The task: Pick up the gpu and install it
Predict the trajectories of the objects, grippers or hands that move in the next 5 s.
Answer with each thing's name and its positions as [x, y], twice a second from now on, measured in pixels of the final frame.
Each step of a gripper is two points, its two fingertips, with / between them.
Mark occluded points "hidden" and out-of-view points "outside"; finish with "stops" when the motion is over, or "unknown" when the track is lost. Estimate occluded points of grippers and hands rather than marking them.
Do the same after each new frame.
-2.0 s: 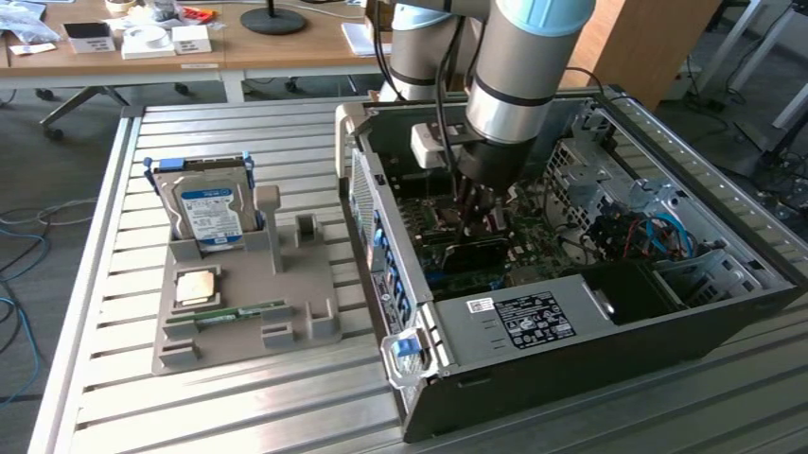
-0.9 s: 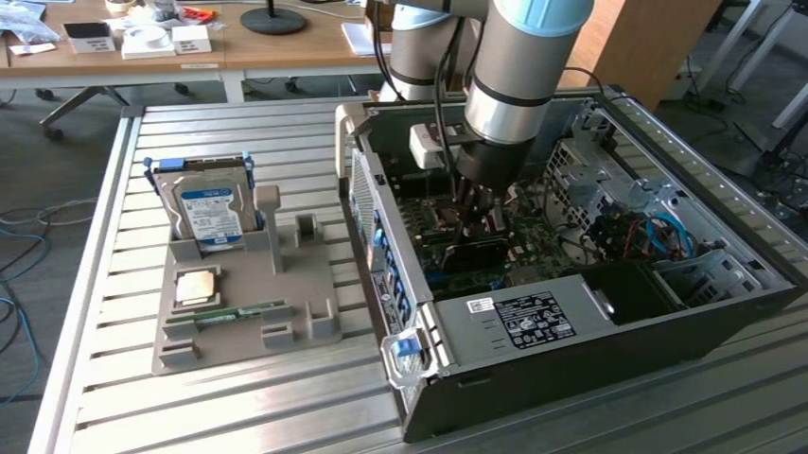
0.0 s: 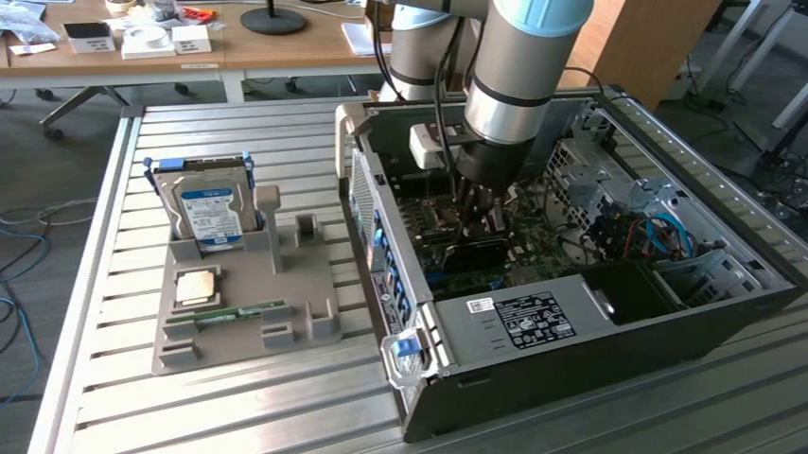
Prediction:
gripper: [463, 239]/[463, 239] [463, 239]/[463, 239] [463, 239]/[463, 239] [463, 239]/[463, 239] [463, 239]/[463, 239] [463, 239]/[463, 239] [463, 239]/[463, 239] [463, 237]/[463, 237] [465, 231]/[465, 231] [467, 225]/[467, 225] [469, 219]/[469, 220]

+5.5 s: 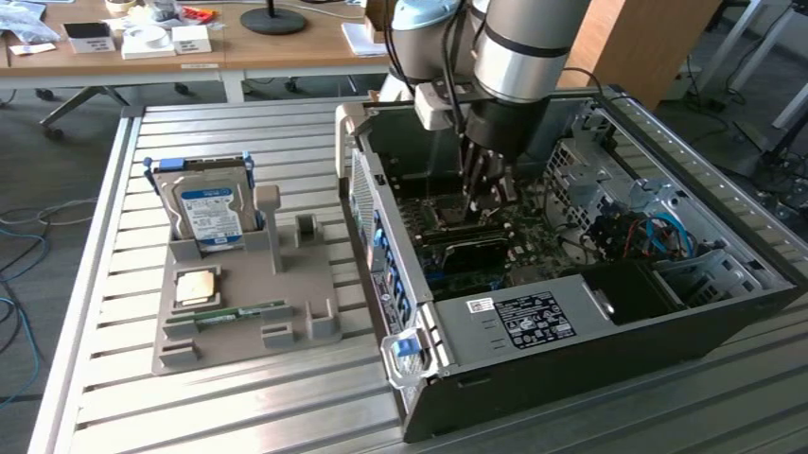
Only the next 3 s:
gripper: [470, 214]/[470, 215] [472, 209]/[472, 209] [474, 203]/[474, 203] [474, 202]/[474, 202] stops

